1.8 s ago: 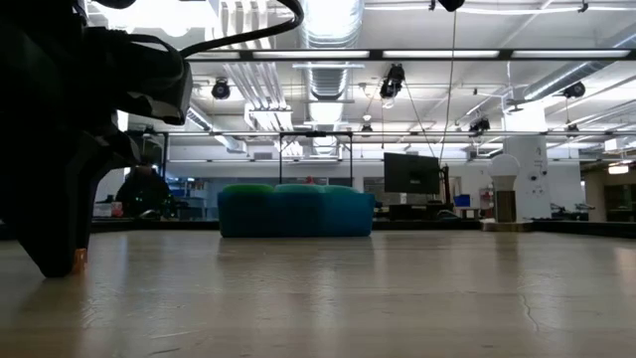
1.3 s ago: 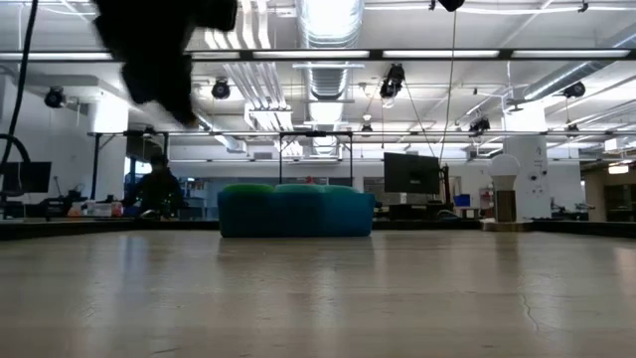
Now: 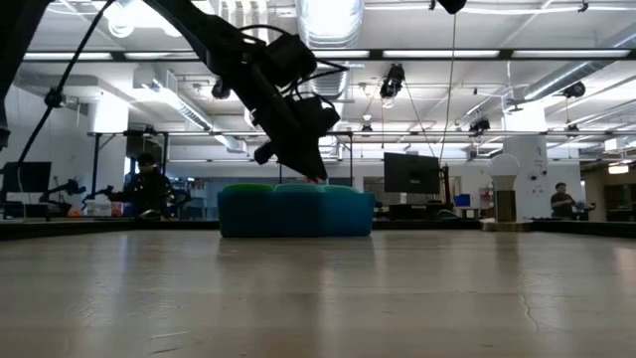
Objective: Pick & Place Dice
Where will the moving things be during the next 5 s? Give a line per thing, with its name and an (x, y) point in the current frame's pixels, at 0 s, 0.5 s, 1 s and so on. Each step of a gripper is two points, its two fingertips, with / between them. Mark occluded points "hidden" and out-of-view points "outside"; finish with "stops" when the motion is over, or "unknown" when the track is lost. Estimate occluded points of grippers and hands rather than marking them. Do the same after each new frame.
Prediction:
orange die: (314, 178) (318, 176) (322, 175) (326, 173) (329, 170) (337, 158) (332, 160) (315, 180) hidden hidden hidden
robot's left gripper: (322, 177)/(326, 176) (324, 177)/(331, 175) (326, 175)/(334, 172) (326, 175)/(334, 172) (330, 171)/(336, 168) (334, 161)/(346, 157) (332, 158)/(341, 155) (319, 178)/(328, 177) (325, 170)/(334, 168) stops

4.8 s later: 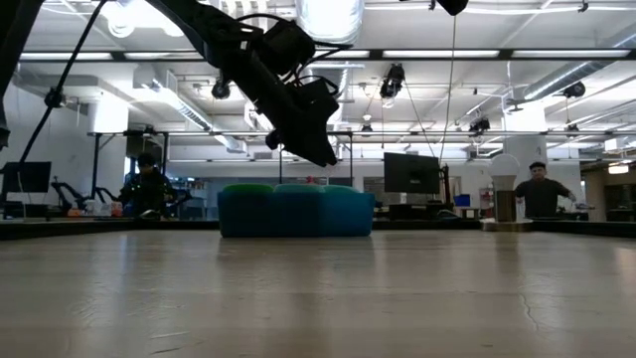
robot's left gripper: (327, 164)/(335, 162) (317, 183)/(323, 182) (328, 163)/(335, 162) (333, 131)/(339, 128) (289, 96)/(294, 89) (189, 68)/(194, 52) outside outside outside outside outside

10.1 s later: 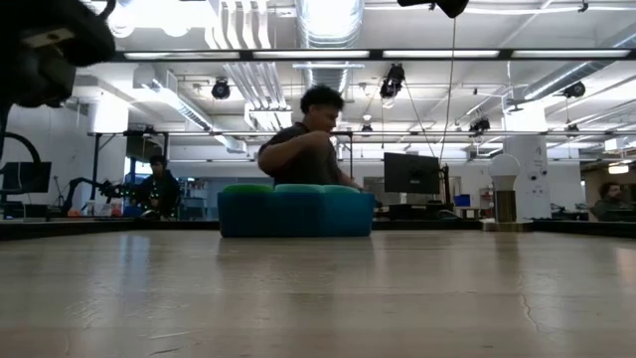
blue die: hidden (73, 133) (183, 98) (257, 76) (296, 80) (315, 117) (318, 148) (321, 157) (328, 168) hidden hidden
robot's left gripper: outside (66, 139)/(79, 133) (181, 104)/(189, 97) (257, 81)/(263, 75) (302, 72)/(306, 66) (318, 125)/(322, 121) (321, 151)/(326, 149) (323, 155)/(328, 153) (334, 169)/(340, 167) (326, 176)/(337, 171) (331, 143)/(340, 137)

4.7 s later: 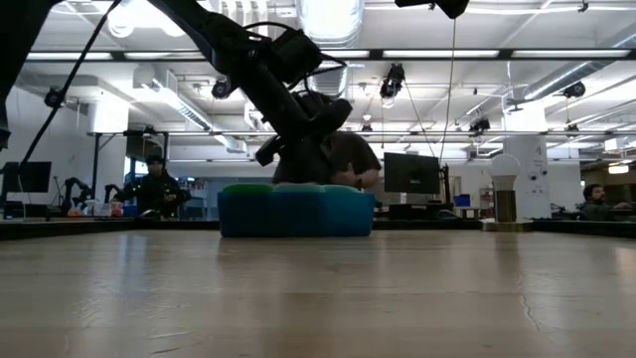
robot's left gripper: (324, 175)/(337, 169) (320, 106)/(321, 105) (272, 21)/(272, 21) (208, 1)/(208, 1) (168, 11)/(168, 11) (150, 11)/(150, 11) (155, 28)/(155, 28) (163, 63)/(163, 63) (165, 89)/(164, 87) stops
robot's right gripper: outside/(399, 5) outside outside outside outside outside outside (515, 20)/(515, 20) (506, 57)/(506, 57) stops

